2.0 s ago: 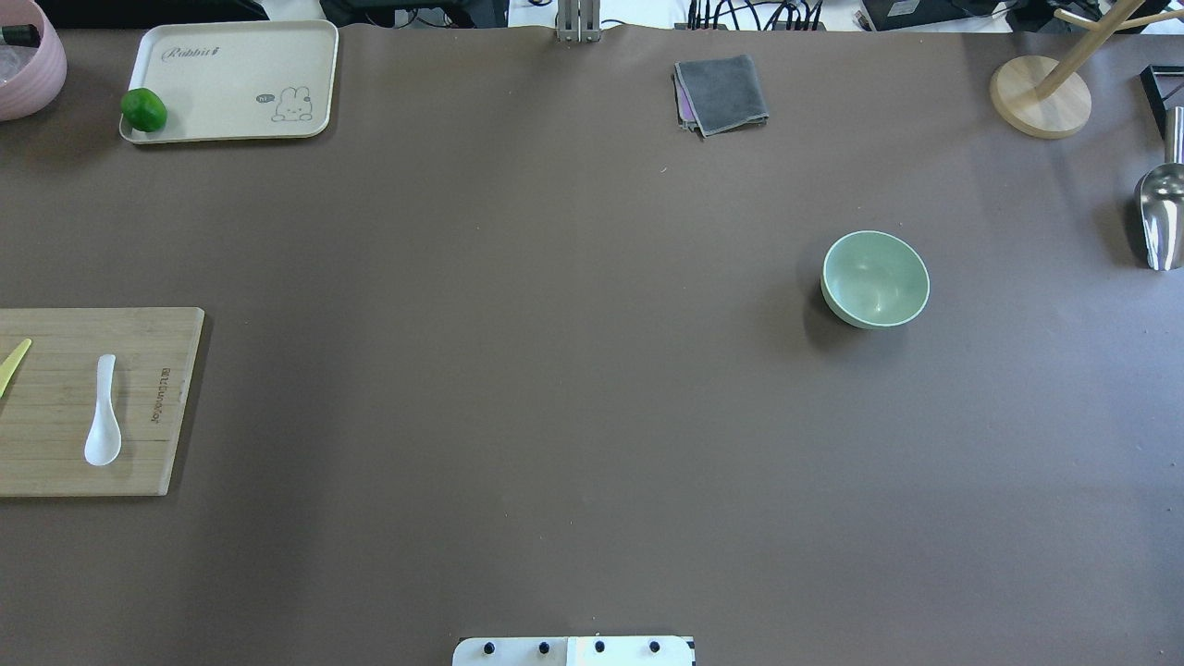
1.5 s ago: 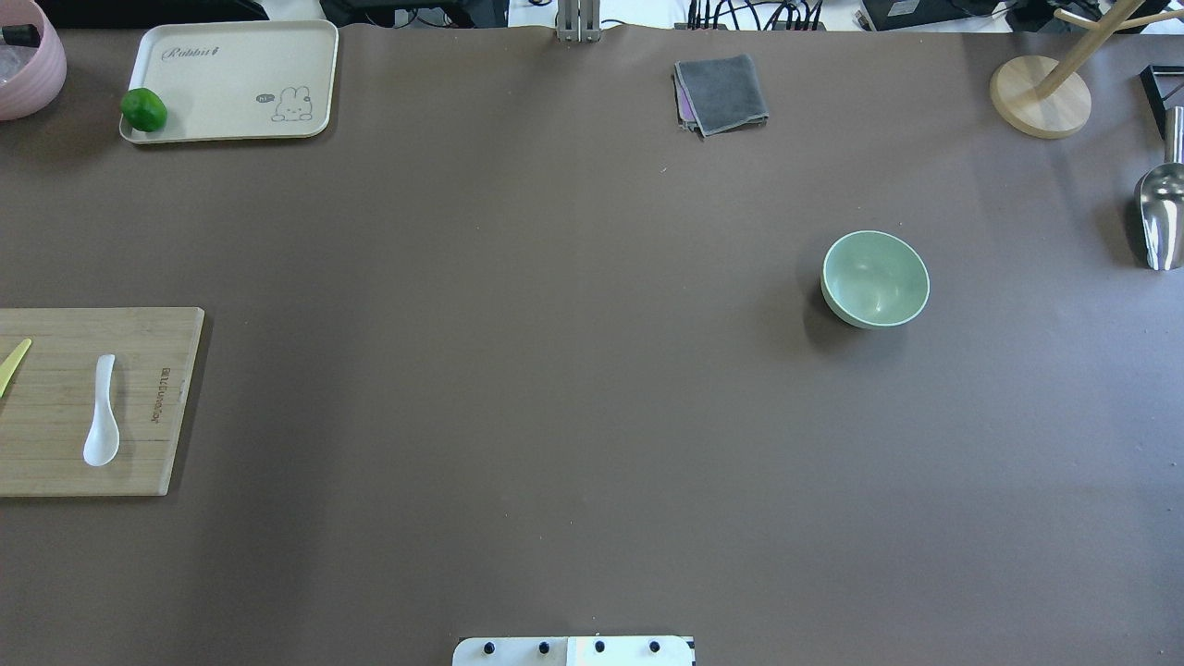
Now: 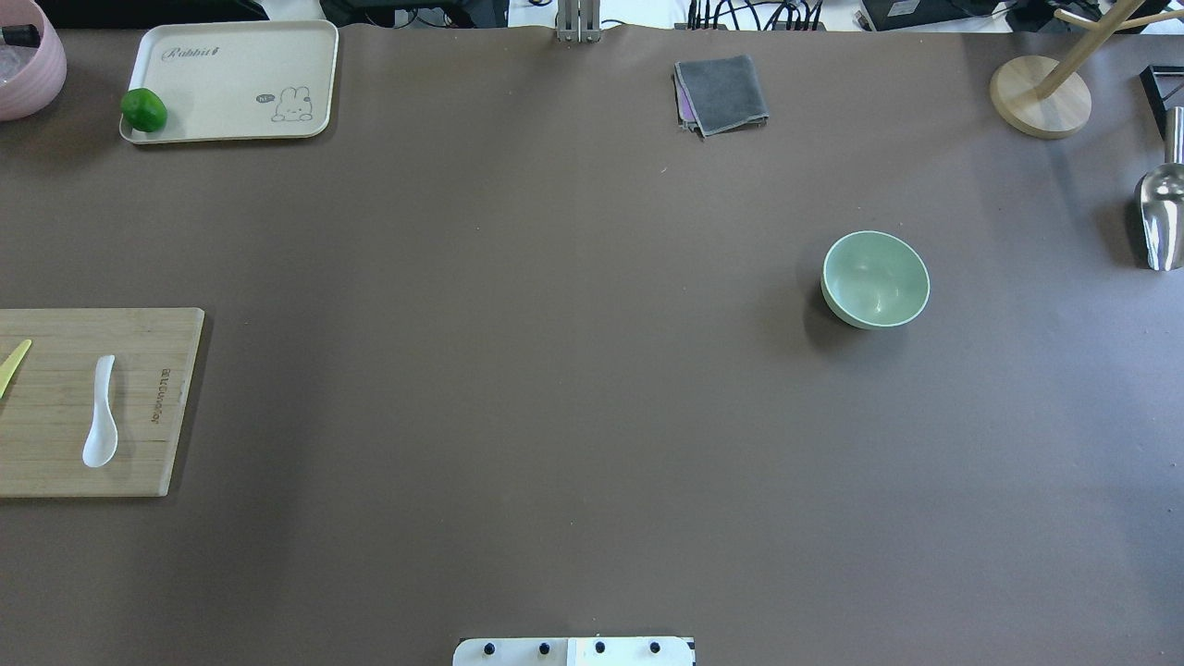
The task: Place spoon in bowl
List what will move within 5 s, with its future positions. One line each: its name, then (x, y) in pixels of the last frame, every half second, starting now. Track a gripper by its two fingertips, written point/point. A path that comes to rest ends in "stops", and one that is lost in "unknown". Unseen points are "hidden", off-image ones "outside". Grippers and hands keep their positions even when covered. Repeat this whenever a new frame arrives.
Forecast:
green bowl: (875, 279) (875, 279) (875, 279) (867, 277) (807, 268) (692, 284) (586, 330) (577, 335) stops
robot's left gripper: outside outside outside outside outside outside outside outside outside outside/(53, 314) (53, 345)/(110, 338)
robot's right gripper: outside (992, 238)/(1060, 252) (915, 284)/(960, 296) (905, 294)/(916, 297) (847, 274)/(850, 275) (699, 325)/(702, 327) (617, 351)/(621, 354) (631, 277)/(680, 302) (841, 188)/(924, 207) (1087, 203)/(1171, 202) outside

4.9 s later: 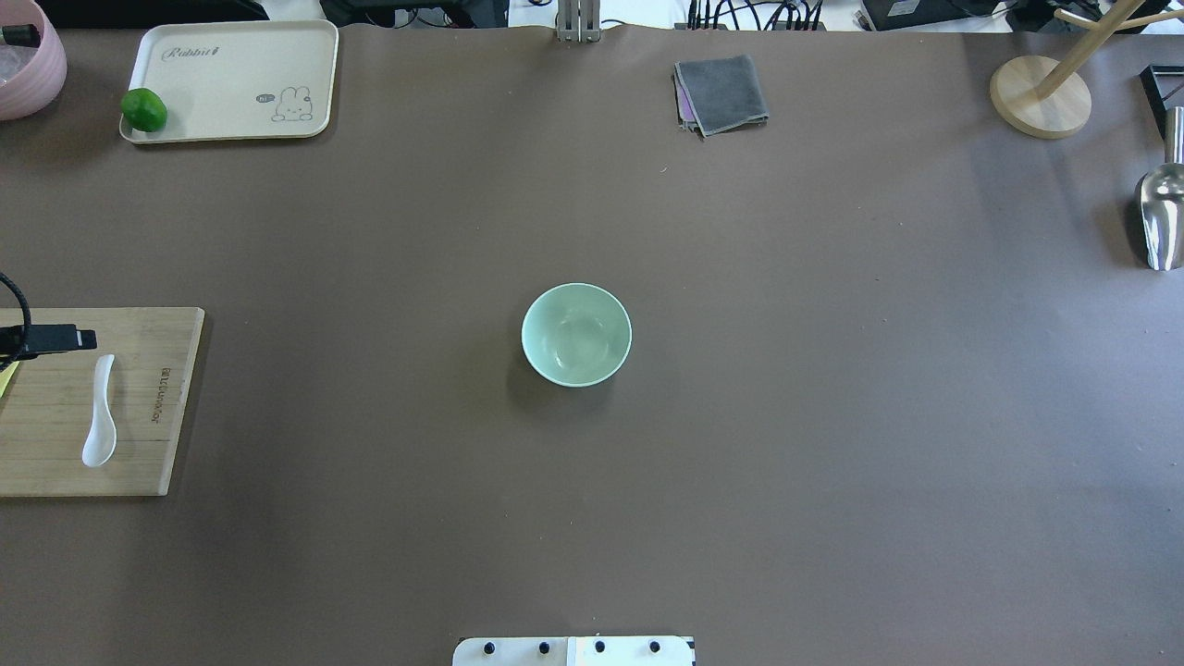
white spoon: (102, 416) (102, 416) (113, 414) (233, 390) (352, 367) (466, 346) (538, 346) (575, 347) stops
robot's left gripper: (49, 344)/(107, 336) (86, 354)/(128, 350) (104, 371)/(140, 369) (135, 367)/(146, 366) (265, 316)/(275, 314) (468, 306)/(478, 303) (548, 302)/(559, 297) (551, 324)/(588, 309) (477, 324)/(541, 306) stops

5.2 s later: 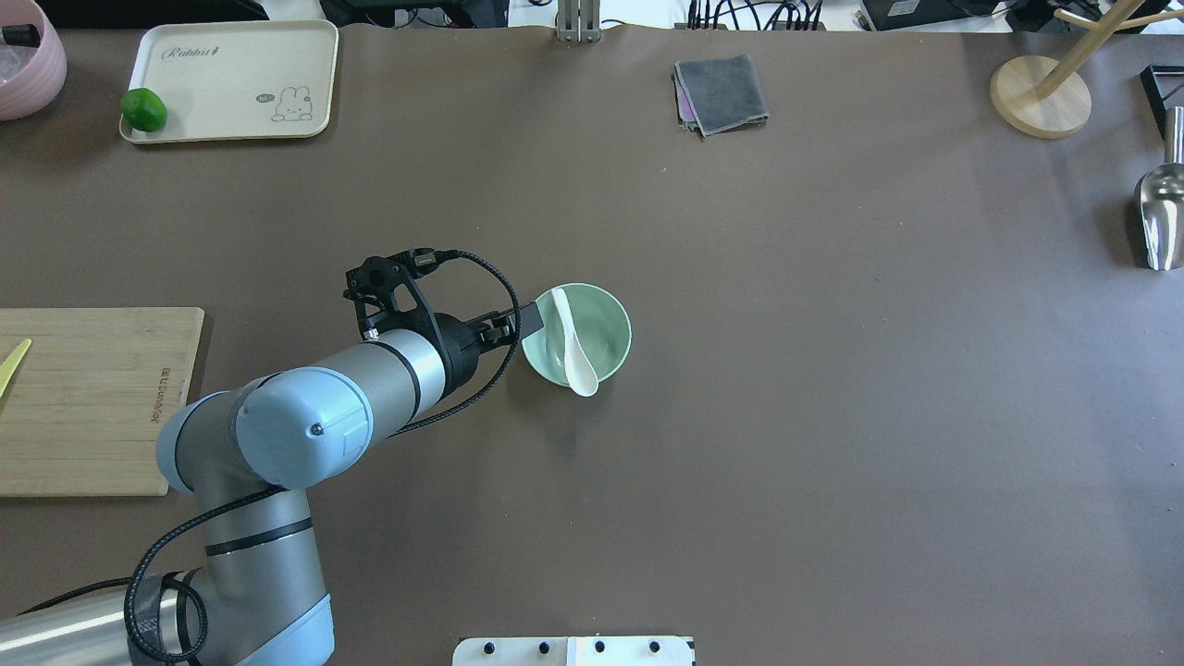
robot's left gripper: (472, 326)/(535, 309) (444, 322)/(508, 306) (227, 269)/(299, 274) outside outside outside outside outside outside stops

